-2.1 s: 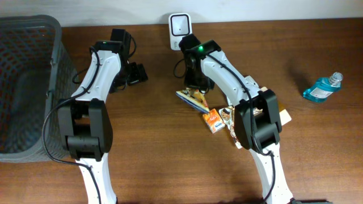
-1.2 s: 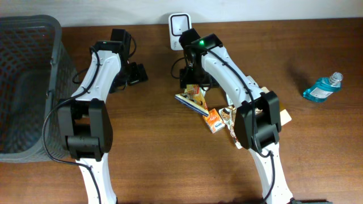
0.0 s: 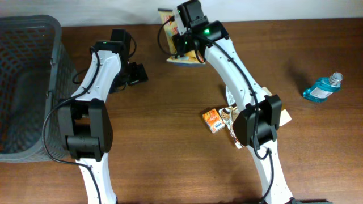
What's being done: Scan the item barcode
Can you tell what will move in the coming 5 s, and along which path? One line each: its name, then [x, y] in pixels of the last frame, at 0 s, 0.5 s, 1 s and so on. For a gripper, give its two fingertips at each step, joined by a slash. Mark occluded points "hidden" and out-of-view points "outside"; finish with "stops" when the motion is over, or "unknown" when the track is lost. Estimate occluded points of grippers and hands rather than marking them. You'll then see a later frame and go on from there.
yellow snack bag with blue edge: [180, 40] [179, 27] [181, 29] [183, 32] [232, 19] hidden hidden [362, 104] [361, 108] stops
robot's right gripper: [183, 39]/[183, 39] [179, 27]/[179, 27] [182, 34]/[182, 34] [189, 33]/[189, 33] [212, 3]/[212, 3] outside outside outside outside [340, 2]/outside [317, 53]/[345, 66]

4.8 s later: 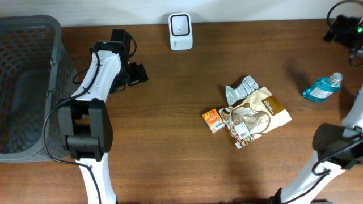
teal mouthwash bottle: [322, 88] [322, 88] [322, 88] [322, 88] [322, 88] [319, 88] [311, 74] [262, 77] [213, 80] [203, 83] [202, 85]
robot's right gripper: [325, 38]/[354, 53] [326, 66]/[346, 76] [327, 73]/[346, 84] [329, 78]/[342, 85] [330, 77]/[341, 83] [330, 78]/[338, 82] [319, 63]/[326, 66] [244, 55]/[251, 54] [203, 68]/[207, 63] [199, 81]/[204, 70] [194, 64]/[216, 48]

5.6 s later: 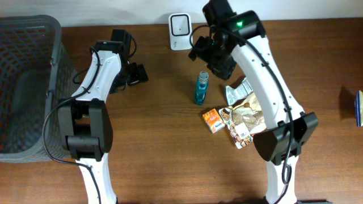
teal mouthwash bottle: [201, 88] [201, 88] [201, 88] [201, 88] [201, 88] [201, 88] [217, 75] [215, 70] [213, 67] [202, 75] [201, 78]
robot's right gripper: [195, 61]/[215, 76] [198, 65]/[212, 86] [191, 68]/[202, 85] [198, 70]/[207, 85] [198, 72]/[205, 84] [200, 74]/[205, 80] [214, 65]/[221, 65] [211, 66]/[218, 62] [210, 61]/[217, 58] [202, 66]/[209, 63] [193, 73]/[215, 62]

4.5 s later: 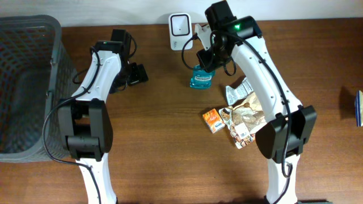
robot's right gripper: [202, 66]/[209, 63] [193, 73]/[215, 62] [200, 61]/[229, 56] [200, 84]/[232, 79] [214, 108]/[244, 104] [203, 97]/[231, 95] [193, 84]/[218, 84] [185, 87]/[209, 84] [189, 77]/[215, 76] [189, 77]/[214, 76] [192, 72]/[214, 72]

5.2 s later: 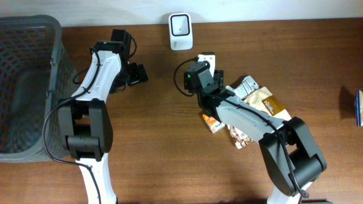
teal mouthwash bottle: hidden hidden hidden [196, 76] [193, 47] [174, 24] [173, 25] [176, 31] [212, 16] [286, 35] [351, 63]
robot's right gripper: [192, 72]/[214, 72] [193, 71]/[212, 71] [193, 71]/[211, 71] [190, 64]/[208, 63] [192, 33]/[208, 36] [178, 8]/[191, 16] [185, 15]/[190, 29] [189, 20]/[192, 34] [209, 8]/[215, 21] [310, 15]/[323, 28] outside

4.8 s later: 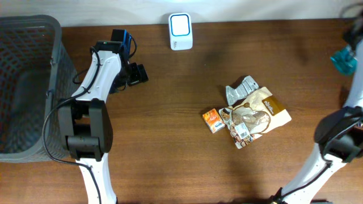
teal mouthwash bottle: [346, 59] [358, 70] [359, 74] [359, 76] stops
robot's right gripper: outside outside outside outside [356, 17]/outside [261, 43]/[269, 49] [197, 75]/[204, 69] [181, 87]/[181, 87] [176, 94]/[182, 84] [185, 90]/[207, 78] [202, 114]/[216, 108]

